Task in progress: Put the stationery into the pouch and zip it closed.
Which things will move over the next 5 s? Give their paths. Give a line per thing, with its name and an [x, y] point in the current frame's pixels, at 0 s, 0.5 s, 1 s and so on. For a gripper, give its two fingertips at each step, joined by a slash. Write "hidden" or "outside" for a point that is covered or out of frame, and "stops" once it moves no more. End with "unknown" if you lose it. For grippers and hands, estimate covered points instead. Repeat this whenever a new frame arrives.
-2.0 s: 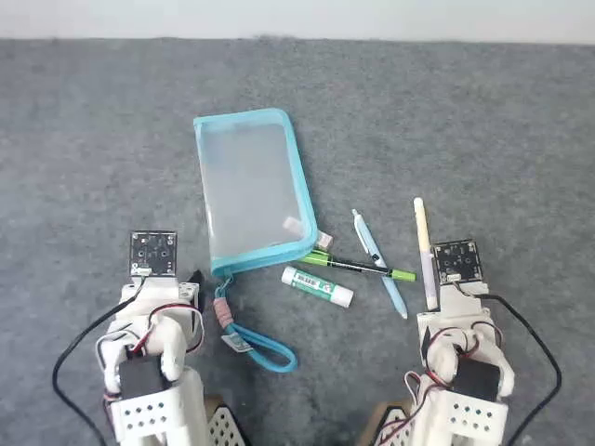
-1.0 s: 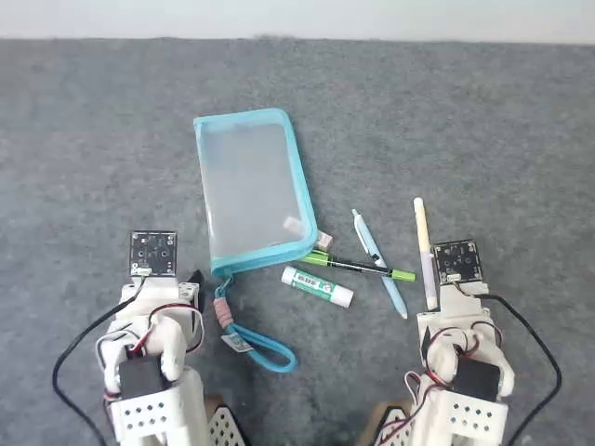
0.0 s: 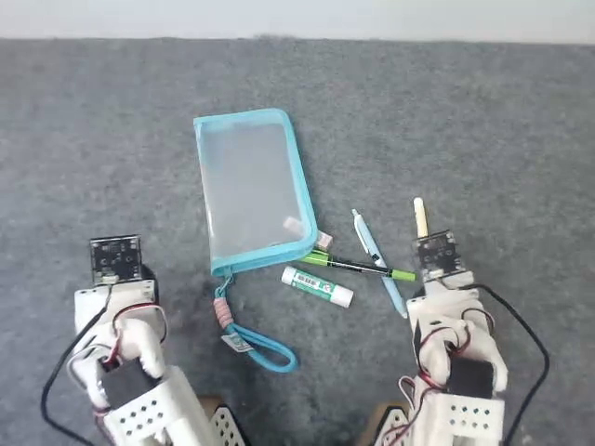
translucent pouch with blue trim: [253, 190] [253, 190] [253, 190] [253, 190] [253, 190] [253, 190] [259, 179] [274, 163] [290, 163] [306, 163] [304, 173]
left gripper: [128, 268]/[144, 265] [115, 272]/[130, 269] outside outside outside outside outside outside outside [159, 271]/[174, 273] [171, 270]/[186, 273]
right gripper: [428, 275]/[440, 272] [414, 273]/[427, 268] [329, 271]/[349, 257] [244, 269]/[271, 246] [222, 298]/[252, 278] [217, 312]/[241, 297] [236, 293]/[251, 285] [275, 263]/[289, 255] [312, 254]/[325, 245] [350, 244]/[362, 236] [340, 250]/[351, 241]

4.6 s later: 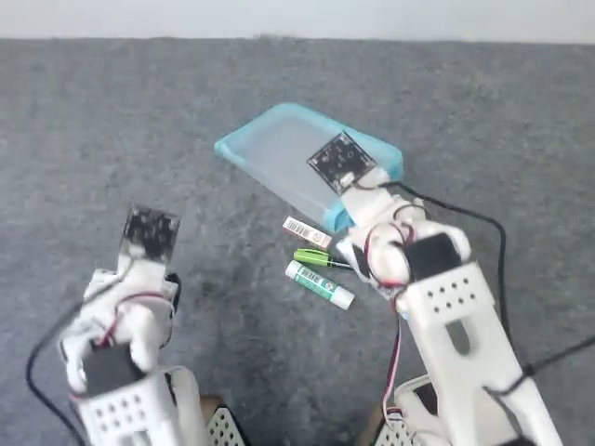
translucent pouch with blue trim: [310, 163] [303, 175] [298, 184] [297, 187] [303, 186] [303, 185] [298, 180] [292, 177] stops
left gripper: [159, 271]/[174, 273] [174, 270]/[189, 273] [182, 253]/[208, 258] [182, 215]/[232, 223] [213, 204]/[265, 221] [244, 215]/[295, 239] [243, 222]/[295, 248] [230, 220]/[284, 241] [226, 219]/[280, 240] [234, 222]/[288, 244] [239, 221]/[289, 245]
right gripper: [357, 242]/[369, 234] [336, 252]/[347, 243] [322, 259]/[333, 249] [321, 261]/[331, 251] [333, 257]/[343, 247] [332, 256]/[342, 246] [320, 255]/[331, 245] [309, 256]/[321, 246] [303, 256]/[315, 246] [298, 256]/[309, 246] [298, 258]/[310, 247]

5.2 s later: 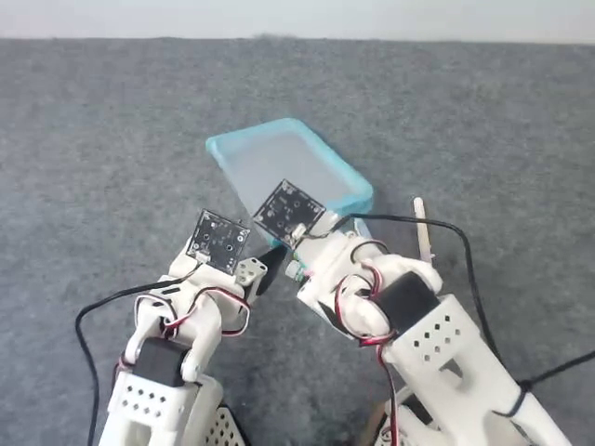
translucent pouch with blue trim: [289, 180] [304, 179] [314, 179] [306, 184] [297, 190] [297, 187] [300, 186] [310, 188] [313, 190] [323, 197] [326, 204]
left gripper: [241, 220]/[288, 244] [230, 217]/[281, 239] [218, 213]/[272, 233] [217, 214]/[273, 234] [230, 217]/[291, 243] [225, 214]/[284, 238] [223, 213]/[281, 237] [225, 213]/[283, 238] [231, 214]/[289, 239] [233, 215]/[283, 243] [234, 215]/[269, 243]
right gripper: [299, 258]/[311, 248] [329, 256]/[340, 246] [353, 255]/[364, 244] [338, 258]/[349, 247] [316, 263]/[327, 253] [336, 261]/[347, 251] [347, 258]/[358, 248] [342, 256]/[353, 245] [335, 258]/[346, 248] [330, 273]/[340, 262] [327, 284]/[337, 272]

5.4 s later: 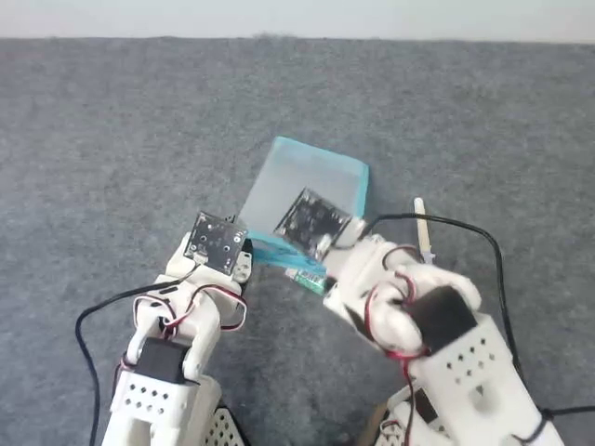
translucent pouch with blue trim: [305, 205] [290, 199] [276, 193] [266, 190] stops
cream and lilac highlighter: [426, 254] hidden hidden hidden [426, 254] [426, 254] [418, 256] [420, 249] [406, 247] [371, 256] [337, 265]
left gripper: [235, 216]/[245, 230] [227, 216]/[237, 228] [219, 216]/[229, 227] [210, 216]/[220, 225] stops
right gripper: [335, 268]/[345, 256] [350, 253]/[361, 243] [365, 238]/[376, 230] [376, 233]/[397, 222] [404, 236]/[435, 226] [413, 256]/[443, 250] [411, 265]/[431, 261] [418, 258]/[430, 252] [406, 255]/[416, 248] [374, 265]/[383, 256] [342, 275]/[350, 265]

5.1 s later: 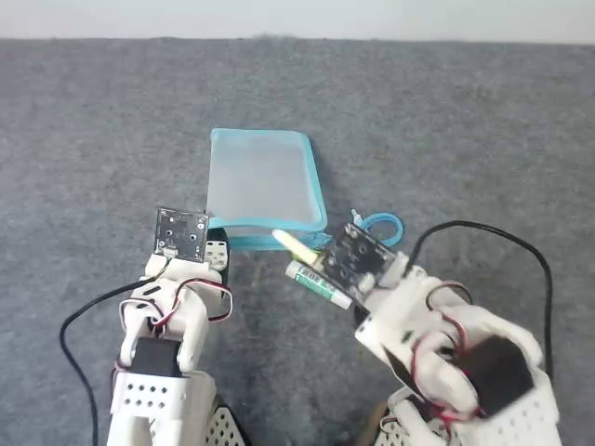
translucent pouch with blue trim: [265, 190] [272, 190] [276, 188] [261, 182] [271, 183] [284, 188] stops
cream and lilac highlighter: [330, 267] [316, 242] [304, 215] [292, 200] [278, 180] [285, 184] stops
left gripper: [208, 214]/[218, 224] [219, 214]/[229, 224] [229, 214]/[239, 224] [226, 213]/[237, 223] [229, 213]/[239, 223] stops
right gripper: [336, 277]/[343, 267] [318, 249]/[326, 240] [306, 223]/[313, 214] [296, 213]/[309, 204] [316, 211]/[344, 198] [381, 222]/[411, 210] [381, 273]/[405, 254] [373, 285]/[387, 264] [372, 286]/[383, 275] [372, 283]/[385, 267] [371, 279]/[386, 258]

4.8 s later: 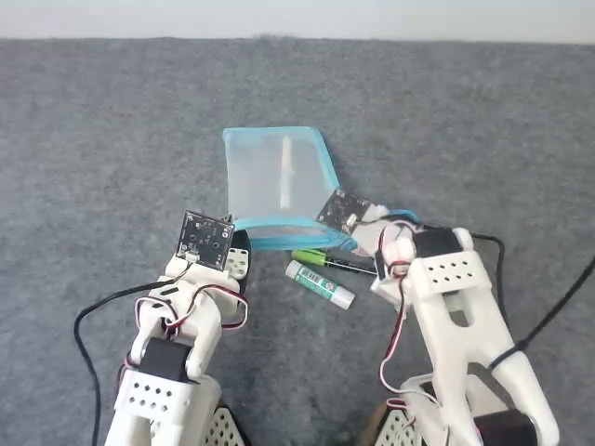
cream and lilac highlighter: [285, 184] [285, 184] [285, 184] [285, 184] [285, 184] [284, 184] [283, 184] [283, 183] [274, 179] stops
green and black marker: [352, 266] [352, 267] [364, 267] [424, 251] [359, 284] [349, 272] [335, 255] [322, 223] [324, 198] [320, 195] [317, 197]
light blue pen: [380, 265] [380, 265] [381, 268] [393, 264] [393, 264] hidden hidden hidden hidden hidden hidden
right gripper: [372, 278]/[388, 257] [371, 280]/[384, 260] [377, 280]/[384, 270] [430, 267]/[440, 259] [375, 300]/[381, 290] [364, 289]/[372, 280] [352, 277]/[360, 268] [334, 244]/[343, 236] [331, 219]/[342, 212] [324, 213]/[345, 203] [319, 212]/[347, 199]

